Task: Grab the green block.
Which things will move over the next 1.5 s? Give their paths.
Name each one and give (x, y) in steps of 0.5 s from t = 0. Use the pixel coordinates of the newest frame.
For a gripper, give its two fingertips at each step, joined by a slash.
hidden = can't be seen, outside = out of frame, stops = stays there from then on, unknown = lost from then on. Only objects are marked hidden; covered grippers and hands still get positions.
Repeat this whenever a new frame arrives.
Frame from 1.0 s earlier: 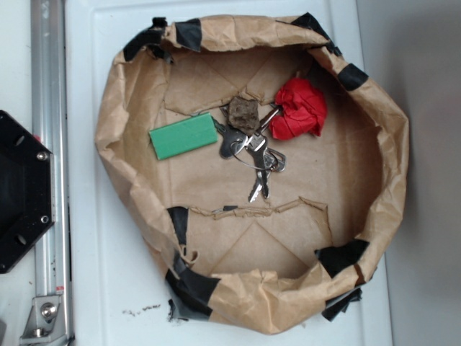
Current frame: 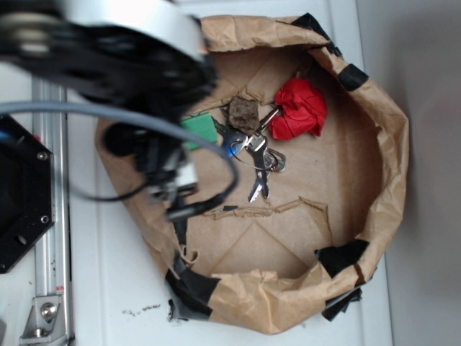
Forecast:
green block: (184, 136) hidden hidden (202, 146)
robot gripper: (158, 108)/(169, 164) (175, 112)/(182, 161) (189, 122)/(194, 161) (201, 131)/(202, 161)

